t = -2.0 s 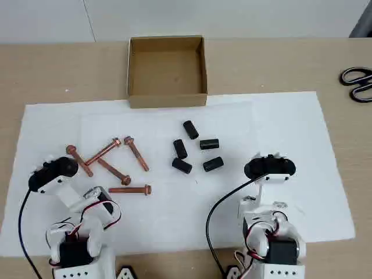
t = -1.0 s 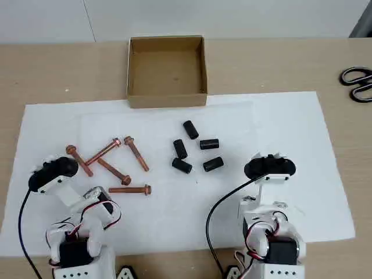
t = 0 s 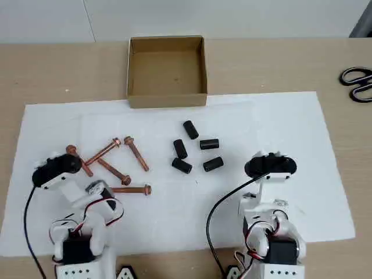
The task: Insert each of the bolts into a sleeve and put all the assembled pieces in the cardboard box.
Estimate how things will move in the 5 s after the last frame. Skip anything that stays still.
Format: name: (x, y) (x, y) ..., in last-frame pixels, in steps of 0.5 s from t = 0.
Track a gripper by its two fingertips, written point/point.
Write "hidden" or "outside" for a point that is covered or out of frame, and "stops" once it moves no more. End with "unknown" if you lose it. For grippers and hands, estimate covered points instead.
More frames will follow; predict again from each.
left gripper: (96, 183)/(101, 181) (86, 150)/(90, 150) (74, 139)/(79, 139) (63, 127)/(69, 127) (66, 137)/(75, 138) (65, 164)/(79, 166) (51, 172)/(66, 173) (47, 174)/(62, 174) stops
right gripper: (253, 194)/(257, 194) (256, 164)/(260, 163) (261, 157)/(265, 156) (262, 161)/(266, 160) (255, 168)/(261, 165) (228, 176)/(236, 167) (203, 177)/(212, 165) (185, 174)/(194, 161) (176, 174)/(184, 160) (177, 172)/(185, 159) (178, 170)/(184, 160)

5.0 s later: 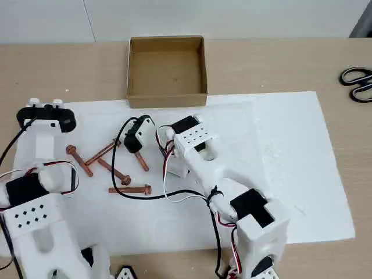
black sleeve: hidden hidden hidden (240, 166) (270, 174) (275, 186) (275, 192) (275, 192) (275, 192) (275, 192) hidden
copper bolt: (103, 151) (103, 151) (103, 151) (103, 151) (103, 151) (103, 151) (103, 151) (103, 151) (101, 151) (101, 150) (102, 141)
left gripper: (49, 175)/(64, 176) (49, 175)/(64, 176) (49, 175)/(64, 175) (50, 174)/(64, 172) (63, 152)/(76, 158) (75, 147)/(86, 157) (88, 149)/(98, 160) (93, 145)/(103, 156) (101, 145)/(105, 151) (102, 145)/(106, 150) (102, 136)/(107, 140)
right gripper: (178, 170)/(184, 160) (180, 168)/(185, 159) (185, 167)/(192, 158) (234, 169)/(243, 161) (263, 175)/(273, 168) (268, 187)/(279, 181) (267, 192)/(278, 186) (267, 192)/(278, 186) (267, 192)/(278, 186) (267, 192)/(278, 186) (264, 186)/(275, 180)

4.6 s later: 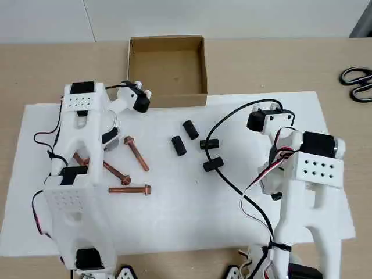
black sleeve: (275, 192) hidden hidden hidden hidden (208, 151) (193, 163) (177, 180) (172, 188) (170, 191) (169, 194)
copper bolt: (101, 150) (102, 139) (104, 128) (105, 125) (108, 135) (110, 146) (112, 151) (124, 153) (135, 157) (142, 162) (148, 167)
left gripper: (102, 145)/(106, 149) (102, 133)/(107, 138) (102, 122)/(108, 126) (101, 119)/(109, 121) (100, 127)/(109, 127) (99, 136)/(109, 133) (99, 141)/(109, 136) (110, 143)/(122, 137) (122, 147)/(134, 140) (130, 151)/(141, 145) (137, 155)/(148, 150)
right gripper: (267, 192)/(278, 186) (263, 185)/(275, 179) (259, 177)/(271, 171) (249, 171)/(261, 165) (229, 166)/(241, 159) (210, 161)/(222, 154) (185, 168)/(198, 161) (168, 183)/(182, 176) (163, 191)/(177, 183) (160, 193)/(174, 184) (158, 195)/(172, 185)

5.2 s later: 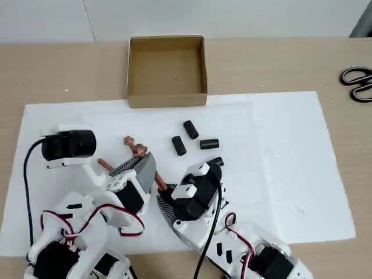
black sleeve: (168, 195) (171, 192) (174, 191) (172, 191) (171, 191) (171, 194) (188, 183) (215, 165) (230, 159) hidden hidden
copper bolt: (151, 169) (159, 174) (166, 188) (168, 189) (170, 191) (171, 194) (188, 182) (215, 163) (227, 148) (213, 103) (199, 66)
left gripper: (140, 157)/(151, 152) (149, 163)/(160, 160) (158, 180)/(170, 179) (159, 180)/(172, 185) (159, 177)/(177, 187) (145, 162)/(172, 168) (113, 138)/(140, 137) (84, 121)/(105, 117) (80, 141)/(102, 138) (81, 155)/(103, 151) (82, 168)/(104, 163)
right gripper: (158, 196)/(171, 185) (160, 194)/(174, 182) (164, 195)/(177, 183) (164, 195)/(177, 183) (163, 195)/(177, 183) (162, 195)/(176, 184) (179, 183)/(193, 175) (206, 165)/(220, 159) (218, 148)/(232, 145) (205, 106)/(218, 103) (193, 70)/(205, 68)

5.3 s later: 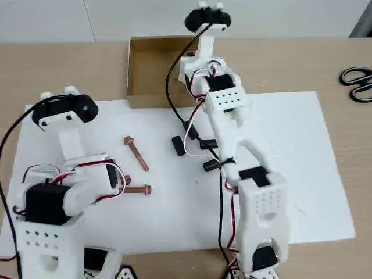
black sleeve: hidden (186, 59) hidden hidden hidden hidden hidden (188, 75) stops
copper bolt: (192, 60) (188, 60) hidden hidden hidden (188, 75) stops
right gripper: (186, 65)/(198, 63) (182, 64)/(193, 62) (176, 65)/(194, 62) (177, 58)/(195, 55) (183, 81)/(202, 80) (171, 105)/(189, 101) (169, 124)/(187, 120) (167, 138)/(186, 133) (164, 150)/(184, 144) (168, 153)/(185, 146) (170, 151)/(186, 144)

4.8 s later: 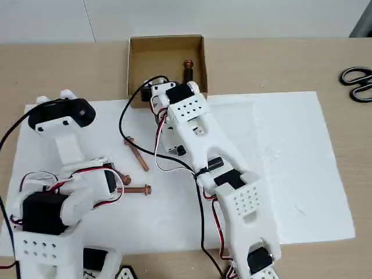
black sleeve: (179, 145) (178, 146) (180, 145) (181, 141) (191, 131) hidden hidden hidden (273, 178) stops
left gripper: (82, 175)/(104, 170) (82, 175)/(104, 170) (82, 175)/(104, 170) (82, 175)/(104, 170) (82, 175)/(104, 170) (66, 182)/(84, 171) (53, 169)/(70, 156) (57, 171)/(74, 158) (58, 171)/(75, 158) (54, 167)/(71, 155) (51, 163)/(67, 152)
right gripper: (170, 151)/(187, 144) (171, 151)/(184, 144) (173, 149)/(185, 143) (174, 145)/(186, 139) (185, 135)/(197, 130) (236, 148)/(248, 147) (264, 177)/(276, 181) stops

